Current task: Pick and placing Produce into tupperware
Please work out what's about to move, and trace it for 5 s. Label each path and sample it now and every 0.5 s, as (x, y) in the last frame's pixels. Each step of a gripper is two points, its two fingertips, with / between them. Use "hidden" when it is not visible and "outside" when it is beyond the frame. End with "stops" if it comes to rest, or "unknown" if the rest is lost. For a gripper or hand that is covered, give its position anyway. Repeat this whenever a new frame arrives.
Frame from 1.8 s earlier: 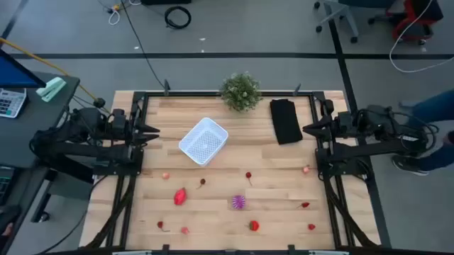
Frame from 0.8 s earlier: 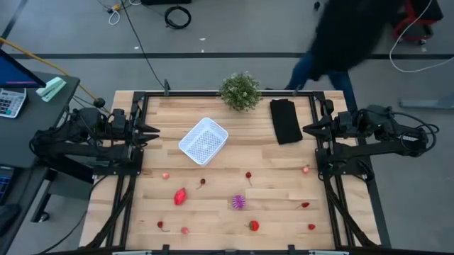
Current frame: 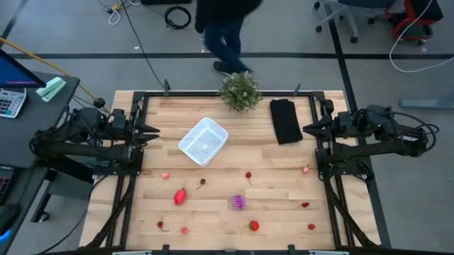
robot's left gripper: (160, 131)/(160, 136) (160, 131)/(160, 135) (160, 131)/(160, 135) (160, 131)/(159, 135) (160, 130)/(159, 135) (160, 130)/(160, 135) (153, 112)/(154, 116) (154, 108)/(154, 112) (173, 112)/(174, 116) (173, 117)/(175, 122) (167, 130)/(169, 135)
robot's right gripper: (301, 131)/(301, 128) (301, 131)/(301, 128) (301, 131)/(301, 128) (301, 131)/(301, 128) (301, 131)/(301, 128) (301, 131)/(301, 128) (301, 131)/(301, 128) (303, 128)/(302, 125) (299, 111)/(299, 109) (246, 119)/(246, 117) (241, 141)/(242, 138)

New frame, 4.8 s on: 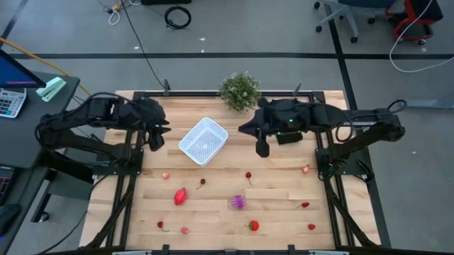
red cherry: (248, 175) hidden hidden hidden hidden hidden hidden (205, 134) (200, 138) stops
robot's left gripper: (169, 124)/(171, 130) (166, 135)/(168, 140) (165, 142)/(166, 147) stops
robot's right gripper: (238, 132)/(238, 130) (247, 159)/(248, 153) (246, 175)/(249, 169) (247, 176)/(251, 171) (247, 178)/(251, 173) (245, 176)/(247, 173) (223, 144)/(226, 141) (200, 135)/(202, 131) (201, 143)/(203, 139) (203, 143)/(205, 137) (204, 134)/(207, 126)

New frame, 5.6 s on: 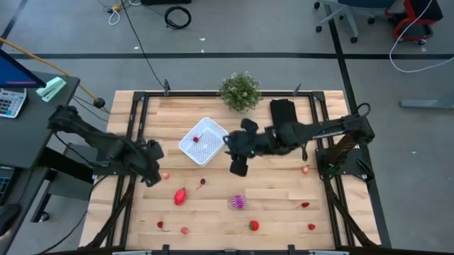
pink cherry: (165, 176) (165, 176) (165, 176) (166, 174) (173, 170) (190, 147) (199, 143) (207, 146) (214, 148) stops
robot's left gripper: (157, 164)/(158, 167) (160, 175)/(161, 180) (164, 173)/(166, 180) (165, 171)/(167, 176) (175, 175)/(175, 177) (192, 142)/(193, 145) (201, 143)/(201, 145) (203, 141)/(204, 148) (201, 161)/(201, 167) (204, 177)/(205, 184) (202, 178)/(204, 184)
robot's right gripper: (227, 153)/(229, 144) (236, 161)/(239, 152) (230, 160)/(233, 151) stops

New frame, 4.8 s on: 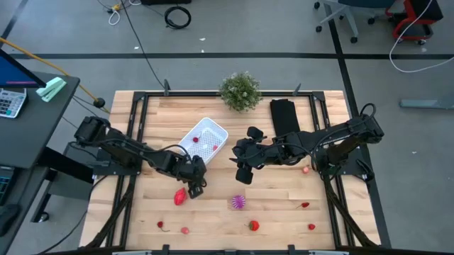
robot's left gripper: (199, 176)/(202, 183) (201, 178)/(203, 184) (202, 177)/(204, 184) (204, 179)/(205, 183) (204, 185)/(205, 188) (203, 181)/(202, 191) (204, 184)/(203, 192) (204, 186)/(204, 190) (209, 181)/(209, 184) (198, 147)/(199, 150) (200, 142)/(201, 148)

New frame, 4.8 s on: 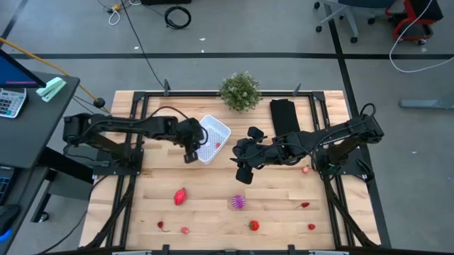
pink-red toy dragon fruit: (180, 196) (180, 196) (180, 196) (180, 196) (183, 197) (187, 196) (193, 191) (200, 154) hidden (204, 141) (205, 140)
robot's left gripper: (199, 143)/(200, 148) (196, 142)/(198, 150) (187, 166)/(189, 173) (175, 192)/(179, 201) (174, 195)/(184, 202) (182, 197)/(192, 203) (186, 195)/(195, 199) (196, 157)/(205, 163) (197, 131)/(206, 137) (201, 137)/(208, 145) (187, 134)/(194, 141)
robot's right gripper: (231, 159)/(233, 150) (230, 159)/(233, 150) (231, 159)/(233, 150) (231, 159)/(233, 150) (233, 159)/(235, 150) (235, 160)/(236, 150) (245, 158)/(245, 148) (249, 141)/(250, 131) (247, 140)/(249, 131) (247, 141)/(249, 132) (246, 145)/(248, 136)

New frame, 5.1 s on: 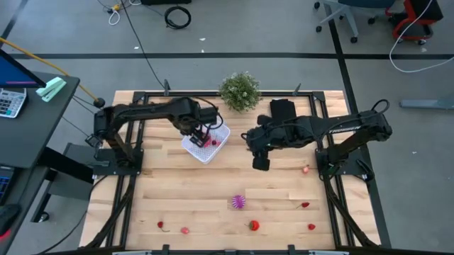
purple spiky toy fruit: (238, 202) (238, 202) (238, 202) (238, 202) (238, 202) (236, 199) (229, 176) (217, 136) (205, 135) (206, 134) (210, 130)
robot's left gripper: (186, 131)/(194, 138) (200, 130)/(207, 138) (199, 150)/(206, 159) (200, 151)/(207, 159) (202, 152)/(209, 160) (203, 152)/(209, 160) (203, 152)/(209, 160) (203, 151)/(209, 158) (190, 139)/(194, 147) stops
robot's right gripper: (247, 151)/(248, 142) (264, 192)/(261, 184) (259, 211)/(252, 203) (246, 211)/(239, 197) (241, 209)/(235, 195) (239, 208)/(235, 197) (228, 180)/(226, 167) (217, 136)/(217, 123) (204, 144)/(204, 132) (204, 140)/(204, 129) (210, 137)/(211, 126)

